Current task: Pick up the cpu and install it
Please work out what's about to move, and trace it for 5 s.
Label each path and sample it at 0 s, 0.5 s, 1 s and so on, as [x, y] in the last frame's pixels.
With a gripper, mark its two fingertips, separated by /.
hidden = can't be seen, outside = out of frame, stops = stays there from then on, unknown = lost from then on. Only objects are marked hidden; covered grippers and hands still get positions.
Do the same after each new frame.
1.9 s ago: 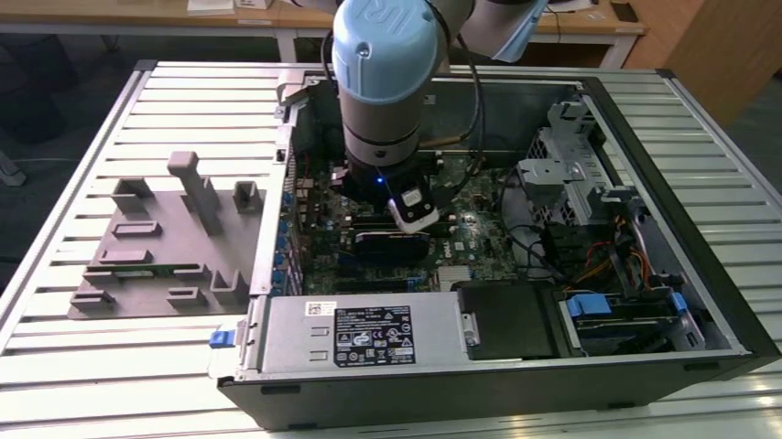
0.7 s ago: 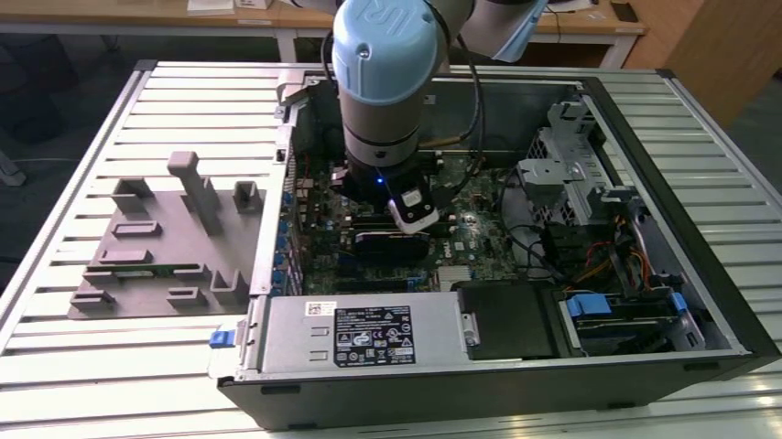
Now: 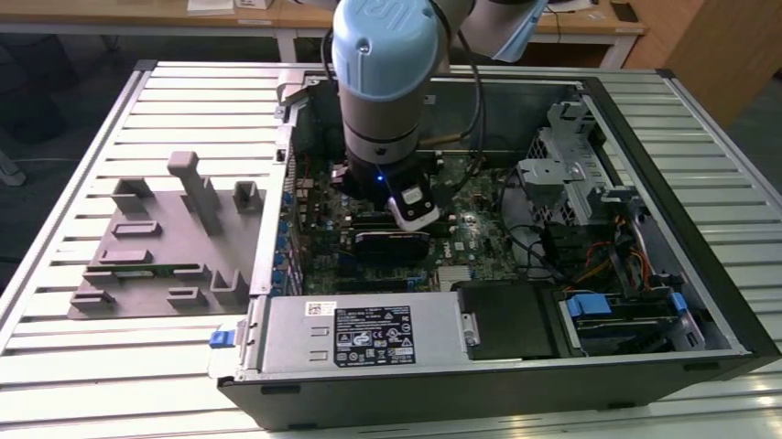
gripper: [380, 206]/[380, 206] [380, 204]/[380, 204] [380, 201]/[380, 201] [381, 196]/[380, 196] [381, 191]/[381, 191] [382, 186]/[381, 186] [382, 190]/[382, 190] [385, 193]/[385, 193] [392, 193]/[391, 193] stops

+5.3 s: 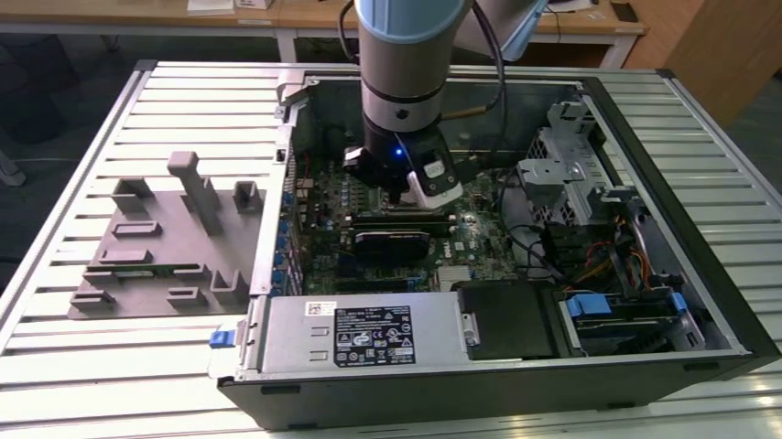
gripper: [395, 198]/[394, 198] [393, 201]/[393, 201] [392, 203]/[391, 203] [390, 207]/[390, 207] [388, 208]/[388, 208] [387, 207]/[386, 207] [385, 207]/[384, 207] [384, 208]/[384, 208] stops

